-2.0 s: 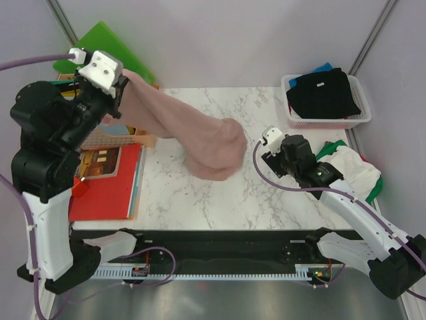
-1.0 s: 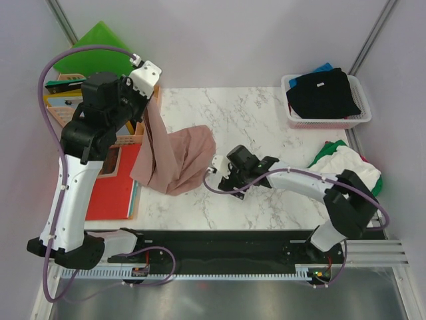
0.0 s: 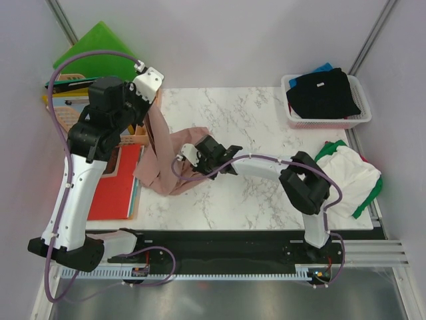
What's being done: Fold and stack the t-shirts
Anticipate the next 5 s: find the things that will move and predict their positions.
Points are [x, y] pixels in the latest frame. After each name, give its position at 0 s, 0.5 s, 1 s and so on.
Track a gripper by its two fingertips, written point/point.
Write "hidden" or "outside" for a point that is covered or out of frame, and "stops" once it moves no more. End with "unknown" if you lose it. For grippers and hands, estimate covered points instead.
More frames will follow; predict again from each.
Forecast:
pink printed t-shirt: [172, 157] [234, 160] [225, 163] [226, 154] [211, 165] [219, 155] [225, 149] stops
robot's left gripper: [146, 101]/[146, 101] [139, 125]/[139, 125] [109, 118]/[109, 118] [95, 122]/[95, 122] [128, 102]/[128, 102] [126, 121]/[146, 128] [113, 121]/[138, 128] [105, 123]/[132, 128] [106, 126]/[132, 131] [107, 126]/[133, 133] [110, 129]/[135, 135]
robot's right gripper: [204, 173]/[204, 173] [289, 111]/[289, 111] [317, 113]/[317, 113] [351, 111]/[351, 111] [285, 105]/[285, 105] [283, 101]/[303, 93] [281, 137]/[298, 130] [265, 166]/[276, 161] [266, 154]/[277, 152] [272, 153]/[281, 151] [269, 153]/[276, 151]

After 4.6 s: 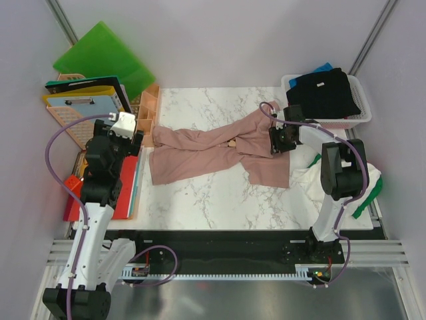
robot's left gripper: [107, 126]/[133, 133] [110, 129]/[136, 136] [111, 130]/[136, 137] [117, 137]/[140, 144] [131, 143]/[152, 152] [151, 153]/[168, 165] [152, 160]/[168, 174] [136, 142]/[156, 151] stops
robot's right gripper: [272, 153]/[280, 151] [268, 153]/[275, 152] [269, 152]/[269, 152] [277, 110]/[277, 110] [293, 92]/[293, 92] [278, 115]/[296, 108] [286, 183]/[297, 173] [289, 198]/[298, 186] [275, 188]/[282, 179] [273, 188]/[278, 182] [272, 190]/[278, 183]

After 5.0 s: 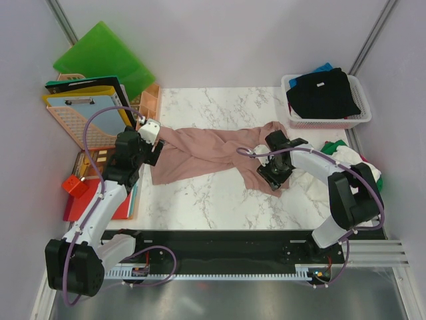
pink printed t-shirt: [226, 154] [224, 154] [225, 157] [227, 159] [229, 164] [230, 169] [230, 169] [230, 169] [228, 168] [227, 167] [224, 179]
robot's left gripper: [134, 140]/[154, 149] [135, 144]/[155, 153] [136, 150]/[156, 159] [136, 153]/[156, 162] [139, 153]/[158, 163] [182, 141]/[193, 151] [182, 139]/[193, 146] [189, 141]/[195, 144] [190, 148]/[190, 148] [164, 127]/[164, 127] [113, 141]/[113, 141]
robot's right gripper: [272, 190]/[278, 183] [276, 184]/[276, 184] [280, 134]/[280, 134] [281, 129]/[281, 129] [295, 147]/[295, 147] [291, 147]/[291, 147] [293, 146]/[293, 146] [292, 147]/[292, 147] [291, 147]/[291, 147] [301, 140]/[301, 140] [365, 124]/[365, 124]

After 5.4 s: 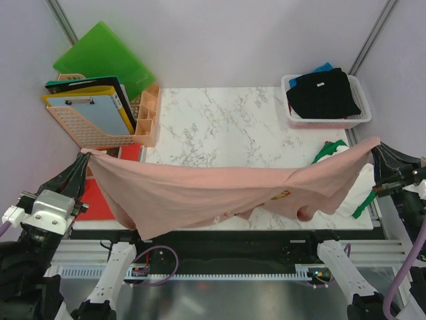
pink printed t-shirt: [221, 191] [227, 191] [229, 193] [227, 197] [226, 197] [226, 197] [226, 197] [226, 197] [226, 197] [226, 197] [222, 185]
robot's left gripper: [88, 148]/[88, 148] [97, 148]/[97, 148] [143, 148]/[143, 148] [160, 161]/[160, 161] [164, 162]/[166, 163] [156, 160]/[167, 165] [159, 176]/[168, 177] [153, 174]/[164, 176] [162, 173]/[164, 173] [160, 168]/[160, 168] [135, 131]/[135, 131]
robot's right gripper: [374, 136]/[374, 136] [372, 134]/[372, 134] [320, 141]/[320, 141] [297, 155]/[297, 155] [294, 153]/[294, 153] [293, 152]/[293, 152] [294, 153]/[294, 153] [294, 153]/[294, 153] [293, 153]/[293, 153] [293, 154]/[293, 154] [300, 139]/[300, 139]

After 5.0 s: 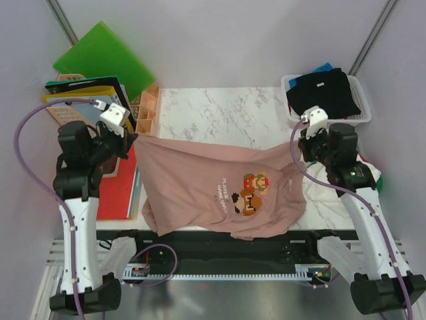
pink printed t-shirt: [221, 186] [241, 168] [225, 169] [227, 161] [229, 141] [227, 139] [229, 146] [225, 165] [219, 178] [218, 194] [218, 198]
robot's left gripper: [137, 133]/[137, 133] [114, 118]/[114, 118] [88, 116]/[88, 116] [79, 103]/[79, 103] [68, 100]/[68, 100] [72, 96]/[72, 96] [68, 98]/[68, 98] [41, 119]/[41, 119] [50, 117]/[50, 117] [112, 157]/[112, 157] [121, 158]/[121, 158]
robot's right gripper: [298, 143]/[298, 143] [351, 108]/[351, 108] [379, 111]/[379, 111] [394, 88]/[394, 88] [411, 78]/[411, 78] [406, 77]/[406, 77] [400, 82]/[400, 82] outside [417, 94]/[417, 94] [334, 138]/[334, 138] [324, 146]/[324, 146]

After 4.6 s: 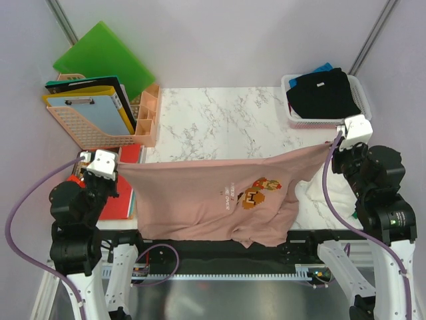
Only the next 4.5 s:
pink printed t-shirt: [218, 198] [218, 198] [218, 179] [218, 160] stops
robot's left gripper: [115, 162]/[115, 162] [125, 155]/[125, 155] [136, 132]/[136, 132] [137, 97]/[137, 97] [147, 94]/[147, 94] [144, 93]/[151, 96] [130, 95]/[148, 100] [152, 132]/[165, 141] [143, 126]/[160, 133] [141, 125]/[159, 132]
robot's right gripper: [333, 142]/[333, 142] [319, 146]/[319, 146] [299, 130]/[299, 130] [282, 90]/[282, 90] [276, 89]/[276, 89] [275, 88]/[282, 86] [281, 90]/[297, 87] [265, 139]/[280, 129] [272, 184]/[286, 174] [259, 194]/[270, 180]

